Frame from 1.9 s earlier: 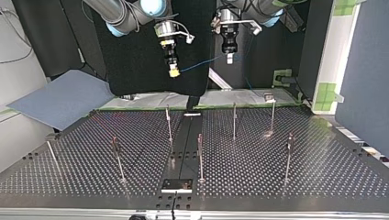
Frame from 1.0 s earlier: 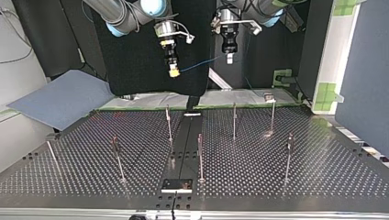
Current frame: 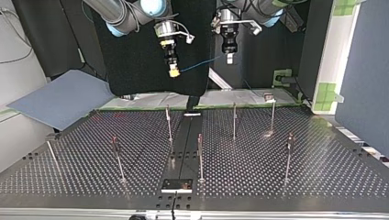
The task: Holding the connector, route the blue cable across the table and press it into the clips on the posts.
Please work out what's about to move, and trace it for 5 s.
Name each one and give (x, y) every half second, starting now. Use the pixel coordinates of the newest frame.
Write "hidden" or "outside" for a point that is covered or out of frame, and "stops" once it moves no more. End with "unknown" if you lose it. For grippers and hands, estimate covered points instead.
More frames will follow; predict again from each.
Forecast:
blue cable with connector: (227, 57) (227, 57) (227, 57) (227, 57) (228, 57) (229, 57) (229, 57) (231, 56) (234, 54) (240, 57) (247, 70)
robot's left gripper: (229, 62) (229, 62) (229, 62) (229, 62) (229, 62) (230, 62) (230, 61) (239, 56) (241, 51) (250, 62) (267, 73)
robot's right gripper: (175, 73) (175, 73) (175, 73) (175, 73) (175, 73) (175, 70) (176, 66) (176, 66) (177, 67) (191, 75) (196, 90)

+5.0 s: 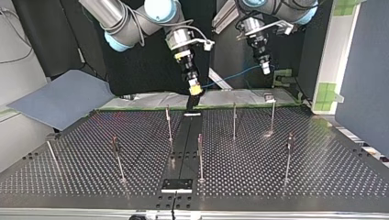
blue cable with connector: (247, 70) (250, 81) (254, 86) (260, 95) (265, 102) (268, 107) (274, 112) (277, 115) (279, 118) stops
robot's left gripper: (267, 73) (275, 85) (284, 92) (291, 106) (294, 114) (296, 118) (309, 127) (314, 136) (319, 149) (315, 161) (317, 155)
robot's right gripper: (196, 90) (204, 99) (209, 107) (218, 112) (221, 118) (227, 122) (232, 133) (237, 135) (240, 137) (237, 143) (236, 144)

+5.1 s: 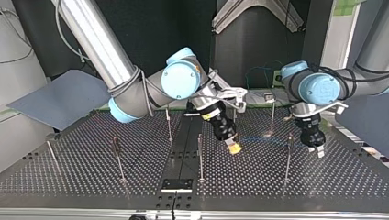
blue cable with connector: (278, 120) (276, 119) (274, 117) (273, 116) stops
robot's left gripper: (317, 154) (317, 146) (307, 127) (304, 121) (300, 115) (280, 120) (273, 135) (271, 149) (268, 151) (269, 151) (266, 141)
robot's right gripper: (235, 144) (229, 145) (229, 145) (229, 145) (228, 145) (227, 147) (222, 150) (220, 151) (220, 151) (220, 151) (223, 146)

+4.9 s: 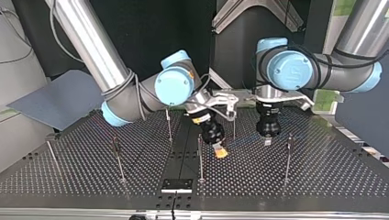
robot's left gripper: (268, 144) (265, 131) (256, 116) (249, 101) (243, 98) (245, 107) (247, 115) (252, 127) (253, 123) (252, 113) (244, 103)
robot's right gripper: (222, 148) (221, 135) (213, 122) (212, 109) (209, 101) (208, 105) (201, 110) (196, 115) stops

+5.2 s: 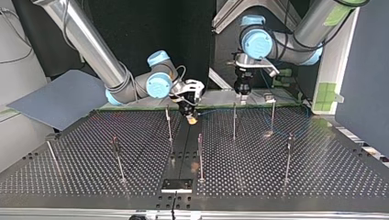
blue cable with connector: (267, 115) (266, 115) (266, 115) (266, 115) (266, 115) (266, 115) (264, 116) (259, 118) (252, 119) (246, 121) (246, 123)
robot's left gripper: (241, 100) (223, 103) (207, 106) (212, 109) (213, 119) (212, 117) (214, 118) (218, 120) (221, 125) (226, 138) (223, 141)
robot's right gripper: (193, 117) (189, 117) (187, 118) (186, 119) (187, 118) (187, 118) (186, 121) (183, 126) (171, 135) (162, 141) (164, 140)

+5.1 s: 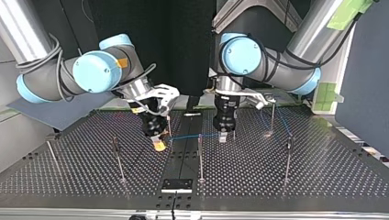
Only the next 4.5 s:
blue cable with connector: (246, 123) (243, 125) (242, 126) (239, 126) (236, 125) (234, 123) stops
robot's left gripper: (222, 141) (225, 154) (228, 162) (226, 154) (215, 138) (211, 124) (195, 125) (173, 122) (173, 133) (174, 151)
robot's right gripper: (163, 141) (157, 143) (150, 146) (147, 147) (143, 149) (139, 150) (134, 152) stops

